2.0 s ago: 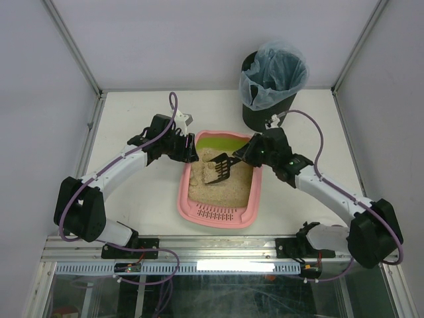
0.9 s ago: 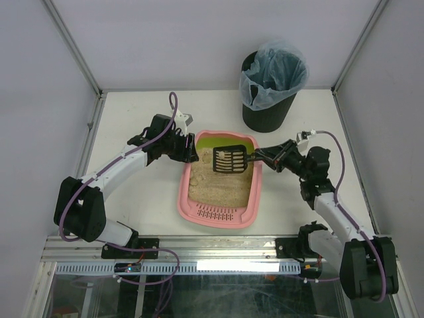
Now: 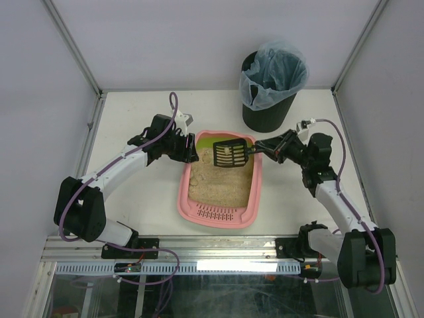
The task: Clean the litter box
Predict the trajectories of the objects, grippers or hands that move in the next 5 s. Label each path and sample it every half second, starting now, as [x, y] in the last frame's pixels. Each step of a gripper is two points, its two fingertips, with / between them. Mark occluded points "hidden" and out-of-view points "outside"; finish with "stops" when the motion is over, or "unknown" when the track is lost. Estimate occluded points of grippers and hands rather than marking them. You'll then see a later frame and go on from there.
black slotted litter scoop: [237, 152] [262, 92] [297, 69] [293, 64] [269, 94] [242, 134] [233, 157] [230, 160] [215, 156] [208, 157] [210, 163]
beige litter clump: [227, 150] [254, 88] [284, 68] hidden hidden hidden hidden hidden hidden hidden hidden
beige litter clump: [206, 158] [206, 158] [206, 158] [206, 158] [206, 158] [206, 158] [206, 158] [206, 158] [204, 157] [198, 156] [197, 162]
robot's right gripper: [256, 142]/[256, 143] [283, 85]/[283, 86] [320, 63]/[321, 64] [302, 62]/[304, 62] [284, 63]/[287, 63] [247, 119]/[249, 119] [237, 139]/[238, 140] [234, 144]/[236, 144] [217, 142]/[218, 142] [212, 146]/[214, 146] [215, 154]/[216, 155]

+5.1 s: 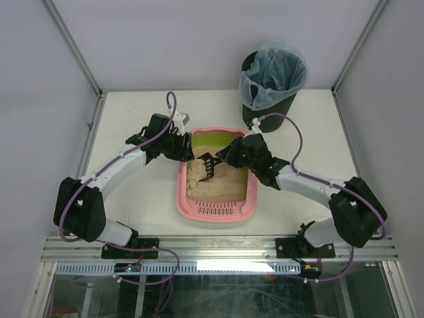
black slotted litter scoop: [211, 165] [213, 162] [221, 159] [233, 156] [234, 158] [233, 159] [229, 160] [227, 161] [227, 160] [227, 159] [223, 159]
beige litter clump: [196, 163] [199, 159] [207, 155] [219, 150] [223, 152] [223, 153] [221, 155] [219, 156] [219, 156] [218, 157] [217, 159]
robot's right gripper: [217, 154]/[218, 154] [222, 150]/[223, 151] [232, 150]/[233, 151] [251, 148]/[252, 149] [251, 151]/[252, 152] [250, 150]/[250, 151] [245, 151]/[245, 152] [244, 150]/[245, 151] [243, 150]/[243, 151] stops

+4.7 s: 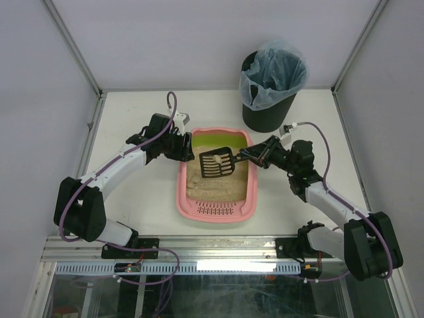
black slotted litter scoop: [223, 161] [224, 158] [239, 126] [261, 80] [269, 76] [276, 72] [272, 64] [247, 124] [227, 166] [212, 169] [208, 172]
beige litter clump: [217, 159] [216, 159] [230, 128] [252, 81] hidden hidden hidden hidden hidden hidden hidden
robot's right gripper: [241, 150]/[241, 151] [243, 147]/[243, 148] [245, 122]/[246, 123] [283, 74]/[284, 76] [307, 61]/[308, 62] [282, 56]/[284, 55] [285, 59]/[287, 58] [241, 136]/[243, 136] [228, 151]/[230, 151] [210, 157]/[211, 157] [214, 160]/[216, 161]

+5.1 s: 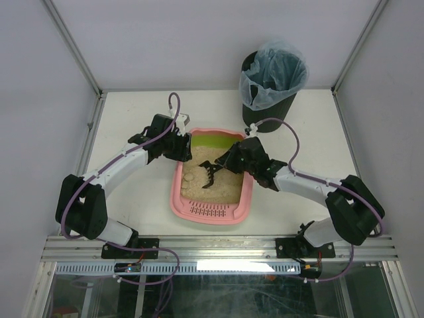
black slotted litter scoop: [210, 172] [211, 173] [215, 170] [221, 166] [227, 163] [227, 159] [224, 160] [223, 158] [228, 157] [226, 159] [221, 160]
robot's right gripper: [216, 161]/[217, 162] [217, 162]/[218, 162] [219, 158]/[220, 159] [227, 160]/[228, 161] [241, 154]/[242, 155] [248, 150]/[249, 151] [244, 152]/[244, 153] [244, 149]/[244, 150] [246, 149]/[246, 150] [247, 149]/[247, 150] [234, 147]/[236, 147]

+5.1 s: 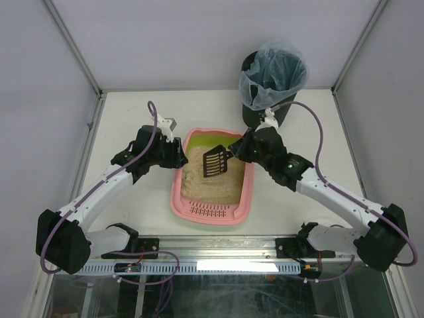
black slotted litter scoop: [219, 160] [212, 165] [204, 168] [208, 168] [208, 168] [218, 167] [225, 165] [231, 159] [236, 151] [227, 159] [218, 162]
beige litter clump: [189, 176] [189, 176] [189, 174] [191, 172] [191, 172] [199, 172] [205, 171] [207, 170] [208, 170] [207, 170] [204, 168]
robot's left gripper: [179, 159]/[187, 160] [181, 164]/[186, 164] [182, 164]/[187, 164] [184, 162]/[190, 163] [185, 162]/[190, 163] [185, 162]/[190, 163] [185, 162]/[190, 163] [188, 162]/[193, 162] stops
robot's right gripper: [231, 146]/[232, 147] [217, 152]/[218, 152] [211, 158]/[212, 159] [218, 157]/[219, 158] [220, 155]/[221, 156] [228, 154]/[229, 155] [249, 156]/[249, 157] [252, 154]/[252, 155] [257, 144]/[257, 145] [238, 148]/[240, 148] [226, 149]/[228, 150]

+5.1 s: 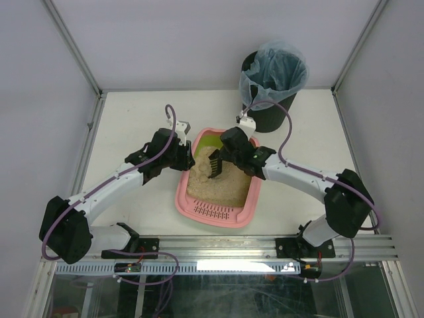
black slotted litter scoop: [216, 163] [212, 164] [213, 166] [213, 164] [218, 161] [229, 162] [236, 162] [236, 163] [240, 157] [241, 139] [271, 82]
beige litter clump: [203, 168] [202, 167] [202, 169] [202, 166] [206, 164] [217, 164] [225, 163] [227, 162] [230, 156] [231, 138] [261, 79]
robot's right gripper: [222, 150]/[224, 151] [220, 153]/[222, 154] [224, 156]/[225, 156] [226, 154]/[227, 155] [232, 152]/[233, 153] [253, 151]/[253, 152] [254, 157]/[254, 158] [255, 153]/[255, 154] [259, 150]/[259, 151] [262, 131]/[262, 132] [297, 76]/[297, 78]

